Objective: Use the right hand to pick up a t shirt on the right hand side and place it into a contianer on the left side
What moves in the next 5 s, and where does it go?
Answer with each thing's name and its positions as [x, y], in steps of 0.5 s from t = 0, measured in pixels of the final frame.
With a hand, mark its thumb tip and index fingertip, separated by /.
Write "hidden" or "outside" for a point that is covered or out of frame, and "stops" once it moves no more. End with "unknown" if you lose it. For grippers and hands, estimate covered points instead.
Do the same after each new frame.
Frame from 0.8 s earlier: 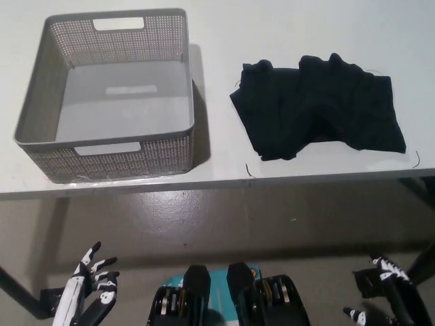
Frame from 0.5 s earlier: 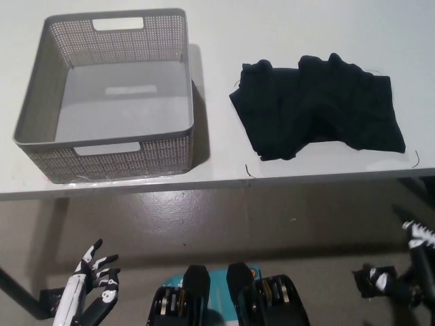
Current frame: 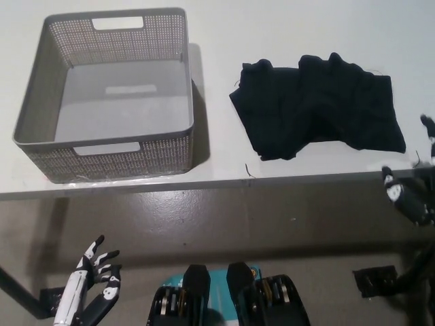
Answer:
black t-shirt: [317, 107] [317, 107] [317, 107] [317, 107] [317, 107] [317, 107] [311, 106] [283, 109] [274, 81] [256, 55] [186, 49]
left hand: [116, 266]/[103, 236] [117, 263]/[103, 233] [116, 266]/[102, 234] [122, 267]/[109, 234] [122, 268]/[111, 235] [123, 268]/[111, 235] [124, 268]/[111, 234] [124, 268]/[113, 235] [125, 269]/[114, 236] [127, 269]/[115, 237] [132, 270]/[120, 239]
right hand: [385, 168]/[422, 117] [362, 149]/[400, 96] [342, 157]/[379, 105] [330, 149]/[364, 94] [319, 141]/[352, 86] [308, 143]/[341, 94] [325, 130]/[338, 100] [308, 123]/[322, 92] [293, 72]/[317, 43] [267, 27]/[300, 2] [189, 10]/[218, 0]

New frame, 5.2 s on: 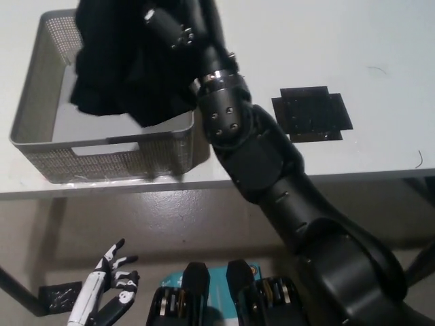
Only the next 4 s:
black t-shirt: [141, 58] [133, 76] [131, 83] [127, 88] [125, 90] stops
left hand: [135, 272]/[124, 240] [162, 276]/[153, 243] [181, 273]/[174, 239] [186, 272]/[178, 241] [187, 271]/[180, 242] [184, 274]/[176, 243] [165, 275]/[157, 247] [141, 297]/[131, 253] [128, 288]/[113, 248]
right hand: [145, 8]/[167, 0] [143, 42]/[133, 1] [156, 48]/[155, 22] [110, 73]/[123, 27] [99, 47]/[128, 12] [157, 49]/[190, 0] [267, 183]/[293, 114] [334, 324]/[357, 259] [341, 325]/[350, 270]

